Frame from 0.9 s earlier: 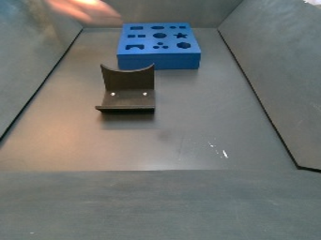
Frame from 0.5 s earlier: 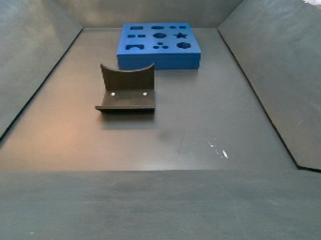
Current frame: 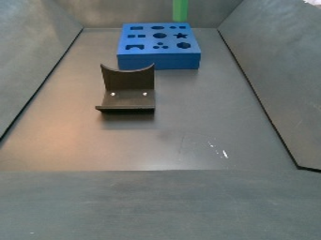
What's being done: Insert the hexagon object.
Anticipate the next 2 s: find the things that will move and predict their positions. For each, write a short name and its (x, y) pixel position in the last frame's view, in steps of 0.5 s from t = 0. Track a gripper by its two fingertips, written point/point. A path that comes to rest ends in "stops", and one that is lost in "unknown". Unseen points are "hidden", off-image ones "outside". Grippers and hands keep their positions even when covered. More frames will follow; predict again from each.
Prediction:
green hexagonal peg: (180, 2) (183, 20) (184, 24) (185, 31) (184, 38)
robot gripper: outside (174, 15)/(192, 15) (175, 19)/(193, 19) (177, 27)/(194, 27) (177, 34)/(193, 34)

